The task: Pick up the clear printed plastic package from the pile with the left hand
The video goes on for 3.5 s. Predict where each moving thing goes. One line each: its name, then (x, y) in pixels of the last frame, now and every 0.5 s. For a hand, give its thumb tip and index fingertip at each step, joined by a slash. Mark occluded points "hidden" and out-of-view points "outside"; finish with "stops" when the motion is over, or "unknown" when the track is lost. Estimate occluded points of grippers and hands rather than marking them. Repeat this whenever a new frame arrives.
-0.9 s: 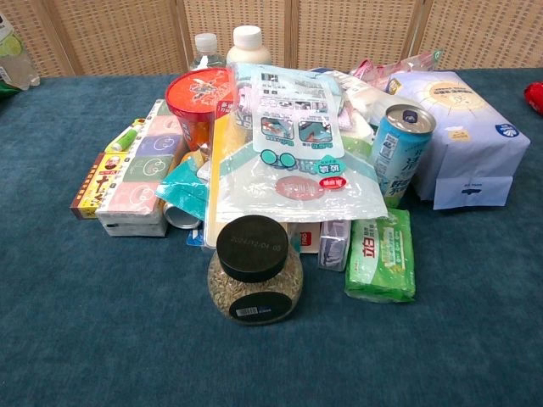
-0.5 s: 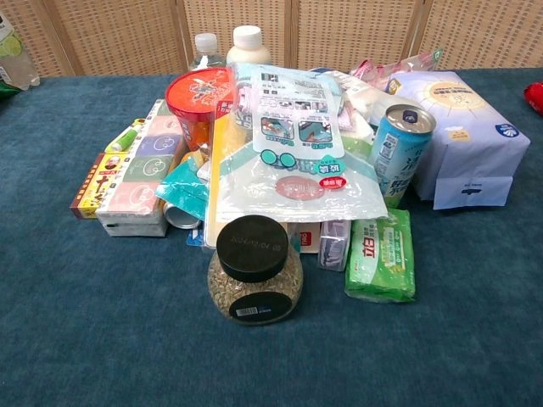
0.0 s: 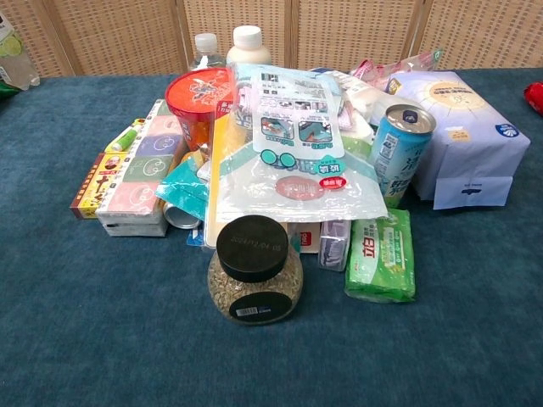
clear printed plastic package: (296, 146) (296, 146) (296, 146) (296, 146) (307, 147) (312, 104) hidden hidden
red-lidded plastic cup: (204, 112) (204, 112) (204, 112) (205, 112) (206, 113) (195, 114) stops
left robot hand: outside (94, 98)/(106, 0) (170, 110)/(215, 16) (210, 122)/(259, 37) (253, 129)/(295, 69) (274, 97)/(299, 69) outside outside

